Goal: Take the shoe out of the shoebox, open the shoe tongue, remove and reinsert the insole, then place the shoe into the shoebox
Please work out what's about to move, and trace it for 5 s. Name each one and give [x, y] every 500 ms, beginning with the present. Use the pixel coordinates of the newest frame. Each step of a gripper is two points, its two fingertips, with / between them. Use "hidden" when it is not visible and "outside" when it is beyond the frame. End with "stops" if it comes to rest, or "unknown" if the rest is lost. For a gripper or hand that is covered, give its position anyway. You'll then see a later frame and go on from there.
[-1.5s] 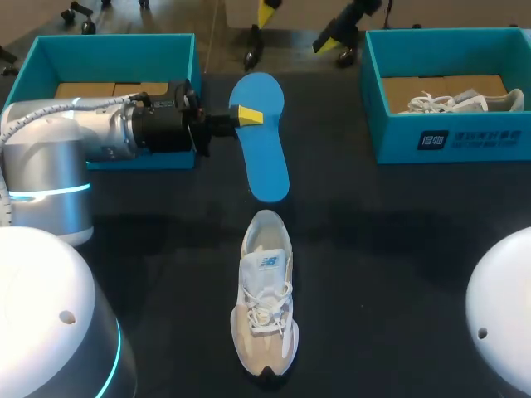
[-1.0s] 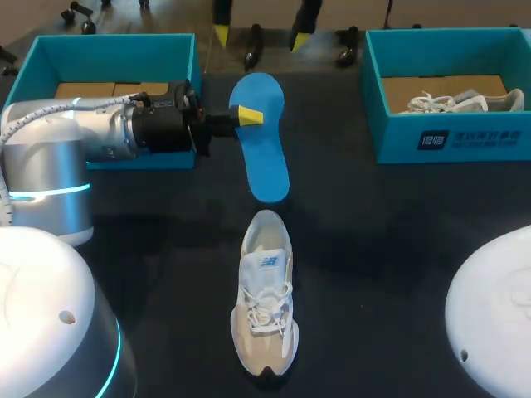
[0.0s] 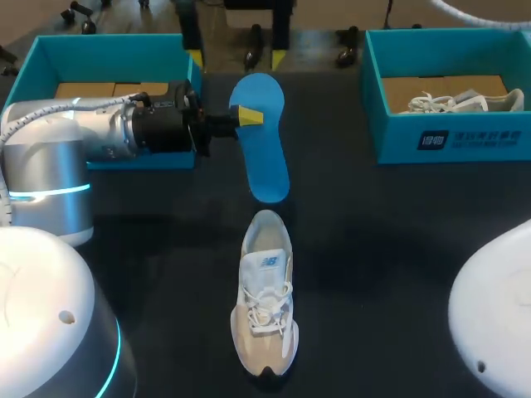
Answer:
blue and black insole: [261, 135] [261, 136] [261, 136] [261, 136] [261, 136] [261, 136] [258, 128] [241, 92] [233, 94] [233, 85] [231, 89]
robot's left gripper: [263, 120]/[262, 118] [263, 120]/[262, 118] [263, 120]/[262, 118] [263, 120]/[262, 118] [263, 120]/[262, 118] [263, 120]/[262, 118] [261, 110]/[261, 108] [242, 82]/[242, 81] [237, 101]/[238, 102] [234, 96]/[235, 99] [233, 100]/[233, 103]
robot's right gripper: [207, 67]/[270, 68] [230, 64]/[289, 75] [245, 73]/[296, 96] [264, 78]/[303, 111] [279, 77]/[301, 118] [290, 80]/[299, 123] [295, 86]/[300, 128] stops

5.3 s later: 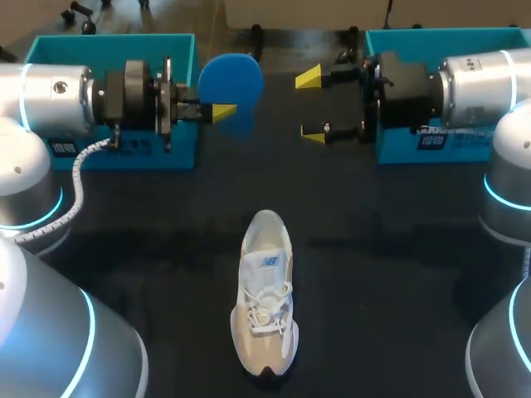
blue and black insole: [231, 94] [231, 107] [230, 121] [238, 121] [246, 120] [253, 120] [255, 124] [256, 125] stops
robot's left gripper: [236, 102]/[236, 106] [230, 112]/[230, 115] [233, 113]/[234, 116] [239, 112]/[239, 114] [246, 109]/[245, 112] [256, 109]/[255, 112] [258, 115]/[258, 117] stops
robot's right gripper: [296, 86]/[301, 129] [296, 86]/[301, 128] [296, 86]/[301, 128] [296, 86]/[301, 128] [284, 100]/[289, 142] [259, 111]/[267, 146] [251, 124]/[257, 146] [251, 129]/[255, 142] [256, 132]/[258, 142] [257, 134]/[259, 141] [256, 137]/[257, 139]

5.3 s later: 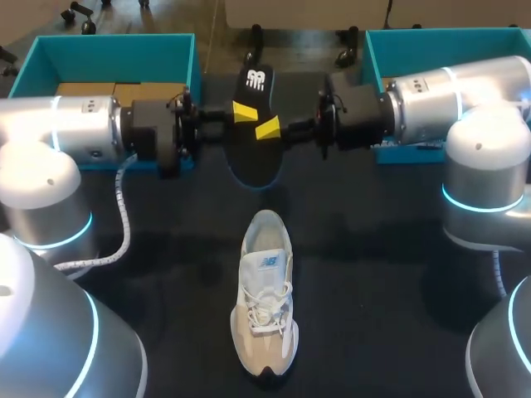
blue and black insole: [254, 129] [262, 128] [264, 128] [283, 134] [297, 139] [302, 141] [300, 143] [294, 149] [291, 153] [288, 158] [286, 166]
robot's left gripper: [256, 117]/[256, 130] [238, 129]/[221, 167] [236, 125]/[214, 168] [220, 121]/[198, 169] [214, 138]/[197, 188] [214, 158]/[199, 205] [217, 162]/[202, 206] [213, 181]/[200, 221] [212, 196]/[199, 235] [216, 200]/[203, 236] [222, 222]/[212, 257]
robot's right gripper: [256, 136]/[257, 138] [264, 137]/[264, 139] [267, 139]/[267, 140] [296, 151]/[296, 152] [302, 150]/[302, 150] [301, 162]/[301, 163] [301, 160]/[301, 161] [294, 170]/[294, 170] [292, 178]/[292, 178] [287, 180]/[287, 180] [283, 190]/[283, 190]

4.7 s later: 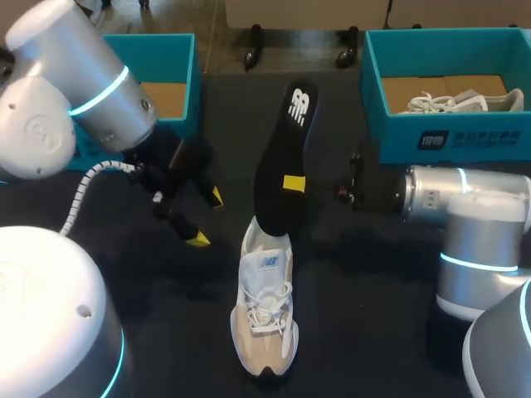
blue and black insole: [286, 160] [285, 171] [285, 172] [280, 173] [275, 174] [271, 175] [270, 173] [271, 177] [273, 187] [271, 200] [269, 214]
robot's left gripper: [217, 208]/[206, 243] [225, 229]/[215, 264] [227, 232]/[218, 267] [227, 234]/[218, 270] [229, 234]/[221, 271] [231, 236]/[224, 273] stops
robot's right gripper: [284, 183]/[284, 183] [283, 192]/[283, 191] [282, 193]/[282, 193] [274, 197]/[274, 197] [272, 198]/[272, 198] [269, 197]/[269, 196] [268, 196]/[269, 196] [270, 197]/[271, 197] [273, 205]/[273, 205] [272, 218]/[272, 218] [271, 234]/[271, 234]

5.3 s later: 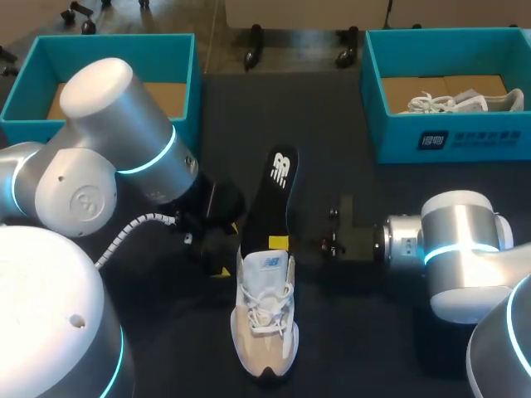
blue and black insole: [268, 222] [265, 228] [261, 227] [259, 226] [258, 222] [261, 222] [261, 221] [262, 224] [264, 238] [264, 249] [261, 248]
robot's right gripper: [269, 244]/[269, 244] [267, 252]/[267, 252] [263, 250]/[264, 250] [261, 248]/[262, 247] [257, 243]/[258, 241] [257, 237]/[258, 234] [248, 224]/[248, 222] [246, 222]/[246, 222] [250, 232]/[250, 232] [248, 249]/[249, 249] [245, 244]/[247, 243]

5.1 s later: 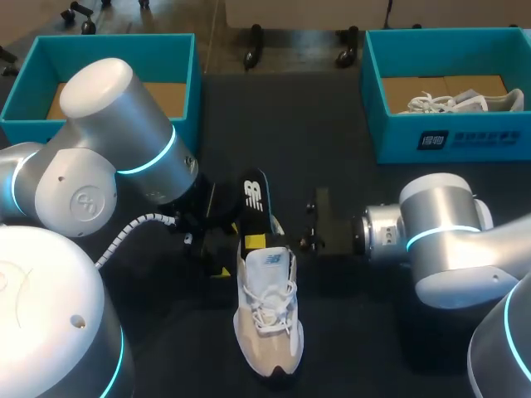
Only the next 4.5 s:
blue and black insole: [261, 247] [261, 246] [262, 249] [264, 265] [260, 269] [261, 267] [264, 266] [261, 267] stops
robot's right gripper: [245, 243]/[247, 242] [244, 231]/[245, 230] [249, 228]/[249, 228] [253, 250]/[253, 250] [244, 250]/[246, 249] [243, 240]/[246, 240] [253, 237]/[257, 238] [247, 239]/[251, 240] [251, 239]/[257, 239] [248, 234]/[250, 234]

